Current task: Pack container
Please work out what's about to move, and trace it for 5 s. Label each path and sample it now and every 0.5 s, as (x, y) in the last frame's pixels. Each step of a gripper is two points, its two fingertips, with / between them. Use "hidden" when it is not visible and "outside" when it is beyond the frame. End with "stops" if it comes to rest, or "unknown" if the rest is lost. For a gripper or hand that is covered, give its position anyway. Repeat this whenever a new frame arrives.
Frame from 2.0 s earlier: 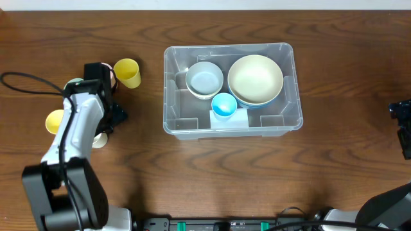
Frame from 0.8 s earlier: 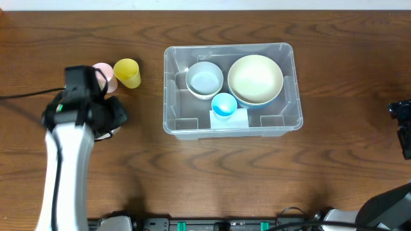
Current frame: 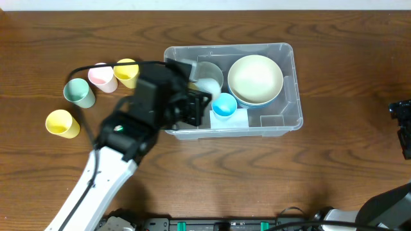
white cup: (204, 89) hidden hidden hidden hidden (224, 105) stops
robot's left gripper: (211, 96)/(211, 96) (221, 99)/(222, 99) (223, 103)/(224, 103) (231, 107)/(232, 107) (229, 107)/(230, 107) (224, 102)/(234, 108) (138, 69)/(159, 69) (54, 119)/(75, 101) (66, 128)/(85, 113) (68, 122)/(85, 108) (65, 121)/(89, 107)

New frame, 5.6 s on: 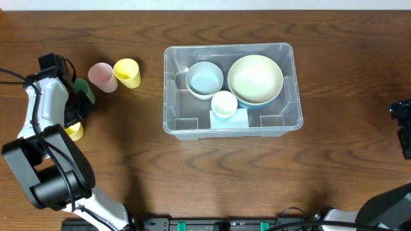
yellow cup: (67, 128) (82, 134) (132, 95) (171, 67) hidden hidden hidden hidden hidden (225, 101) (225, 101)
robot's left gripper: (80, 120)/(81, 119) (95, 124)/(96, 123) (140, 89)/(141, 89) (186, 70)/(187, 70) (220, 91)/(220, 91) (231, 105)/(231, 105) (229, 104)/(230, 105) (223, 97)/(237, 108) (189, 70)/(212, 79) (112, 46)/(137, 41) (127, 61)/(147, 57)

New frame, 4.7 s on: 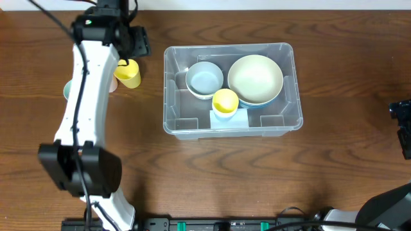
white cup: (224, 105) (224, 105) (224, 105) (224, 105) (224, 105) (224, 105) (224, 105) (224, 105) (224, 105) (226, 107) (232, 110)
yellow cup: (225, 101) (225, 101) (225, 101) (225, 101) (225, 101) (225, 101) (225, 101) (225, 101) (225, 101) (227, 103) (233, 107)
yellow cup: (127, 73) (128, 73) (129, 74) (130, 74) hidden hidden hidden (191, 101) (192, 105) (193, 109) (193, 110)
blue cup: (223, 107) (223, 107) (223, 107) (223, 107) (223, 107) (223, 107) (223, 107) (223, 107) (224, 107) (226, 109) (231, 111)
robot's left gripper: (119, 52)/(143, 48) (130, 66)/(149, 63) (134, 73)/(151, 71) (139, 75)/(144, 74) (139, 74)/(140, 74) (154, 66)/(155, 66) (200, 95)/(201, 96) (203, 102)/(203, 102) (204, 106)/(205, 106) (204, 111)/(205, 111) (197, 109)/(212, 111)

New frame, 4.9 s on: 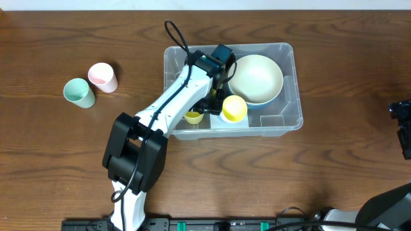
white cup: (233, 110) (227, 107) (224, 105) stops
yellow cup: (234, 108) (228, 104) (224, 101) stops
pink cup: (103, 78) (103, 78) (103, 78) (103, 78) (103, 78) (103, 78) hidden hidden hidden (191, 96) (192, 101)
blue cup: (232, 112) (227, 108) (223, 107) stops
robot's left gripper: (197, 109)/(212, 112) (187, 104)/(202, 105) (180, 81)/(196, 81) (176, 73)/(194, 73) (101, 57)/(119, 50) (109, 69)/(126, 66) (106, 78)/(118, 75) (117, 75)/(118, 75) (151, 60)/(152, 60) (197, 99)/(198, 99) (201, 105)/(202, 105)

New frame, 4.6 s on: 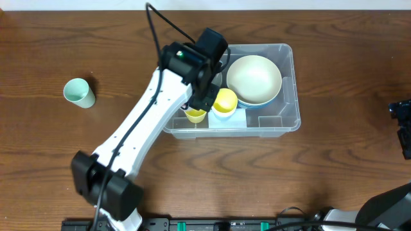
pink cup: (191, 96) (192, 102) (195, 103) stops
mint green cup: (79, 93) (79, 93) (79, 93) (79, 93) (79, 93) (79, 93) (80, 92) (87, 92) hidden hidden (193, 92)
robot's left gripper: (197, 101)/(198, 101) (202, 104)/(203, 105) (204, 103)/(207, 104) (192, 97)/(205, 103) (95, 61)/(116, 54) (79, 75)/(98, 67) (87, 83)/(100, 78) (98, 90)/(98, 90) (135, 55)/(136, 55) (204, 83)/(204, 83) (203, 95)/(204, 95)

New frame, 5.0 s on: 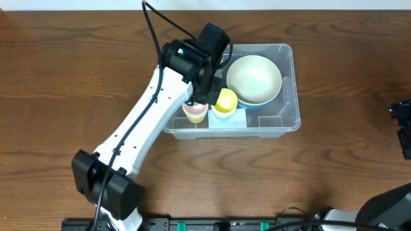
mint green cup: (193, 92) (193, 96) (194, 99) (195, 101) stops
robot's left gripper: (203, 95)/(204, 95) (203, 98)/(204, 99) (200, 97)/(208, 100) (134, 71)/(164, 72) (40, 83)/(80, 67) (37, 84)/(77, 65) (58, 100)/(98, 87) (109, 125)/(141, 123) stops
robot's right gripper: (397, 118)/(409, 152) (397, 118)/(409, 152) (397, 118)/(409, 152) (397, 118)/(409, 152) (397, 118)/(409, 152) (397, 118)/(409, 152) (397, 118)/(409, 152) (397, 118)/(409, 152) (370, 102)/(388, 134) (322, 65)/(353, 90) (359, 58)/(397, 71)

